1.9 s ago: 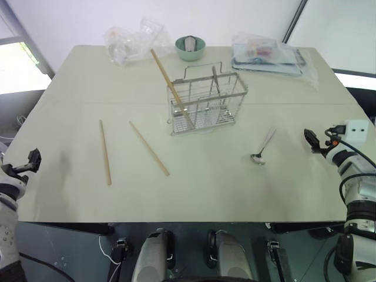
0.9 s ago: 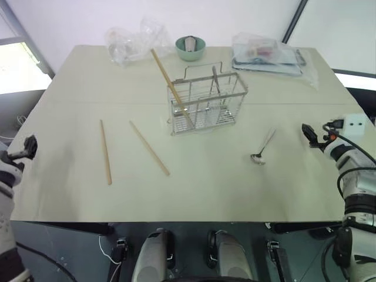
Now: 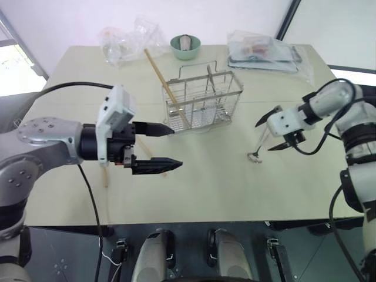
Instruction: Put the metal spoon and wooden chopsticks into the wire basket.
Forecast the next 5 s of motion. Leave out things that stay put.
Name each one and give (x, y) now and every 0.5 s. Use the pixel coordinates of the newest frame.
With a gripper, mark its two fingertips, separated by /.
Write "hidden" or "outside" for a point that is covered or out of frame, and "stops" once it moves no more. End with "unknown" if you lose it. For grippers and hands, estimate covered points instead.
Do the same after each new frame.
metal spoon: (260, 146) (260, 146) (260, 147) (244, 35) (225, 75) (218, 91) (220, 90) (223, 90) stops
wooden chopstick: (102, 155) (102, 155) (100, 156) (102, 155) (101, 155) (101, 155) (102, 154) (105, 153) (101, 153) (83, 98) (114, 87)
left gripper: (183, 163)/(175, 132) (185, 164)/(177, 133) (188, 151)/(178, 120) (177, 106)/(160, 79) (178, 101)/(160, 73) (152, 96)/(129, 76) (94, 104)/(65, 101) (115, 134)/(88, 134) (101, 135)/(96, 135) (74, 75)/(69, 76) (107, 48)/(96, 49)
right gripper: (267, 150)/(255, 126) (264, 156)/(250, 145) (256, 153)/(253, 150) (243, 36)/(243, 32) (225, 65)/(231, 57) (230, 82)/(235, 69) (254, 102)/(250, 85) (251, 105)/(248, 89) (253, 96)/(253, 80) (255, 90)/(256, 75) (263, 80)/(265, 66)

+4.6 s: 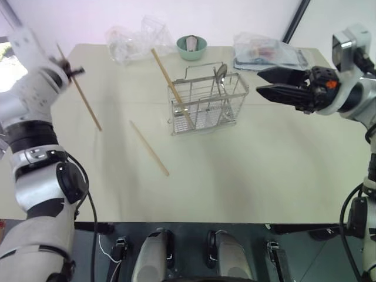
wooden chopstick: (79, 87) (122, 86) (165, 86) (190, 89) (193, 89) (196, 89) stops
wooden chopstick: (149, 148) (149, 148) (149, 148) (149, 148) (150, 147) (151, 147) (145, 136) (126, 109) (123, 53) (180, 45) (190, 86)
left gripper: (69, 63)/(64, 64) (117, 44)/(104, 45) (165, 24)/(145, 25) (181, 28)/(151, 32) (167, 70)/(141, 75) (153, 111)/(131, 118) (141, 115)/(123, 122) (116, 87)/(107, 91) (104, 19)/(99, 21) (181, 0)/(176, 0) (204, 35)/(189, 31)
right gripper: (256, 89)/(257, 73) (265, 78)/(268, 64) (274, 68)/(278, 55) (273, 72)/(277, 59) (265, 88)/(267, 74) (257, 105)/(257, 89) (254, 109)/(253, 93) (255, 107)/(255, 91) (257, 102)/(258, 87) (263, 93)/(267, 79) (265, 91)/(270, 78)

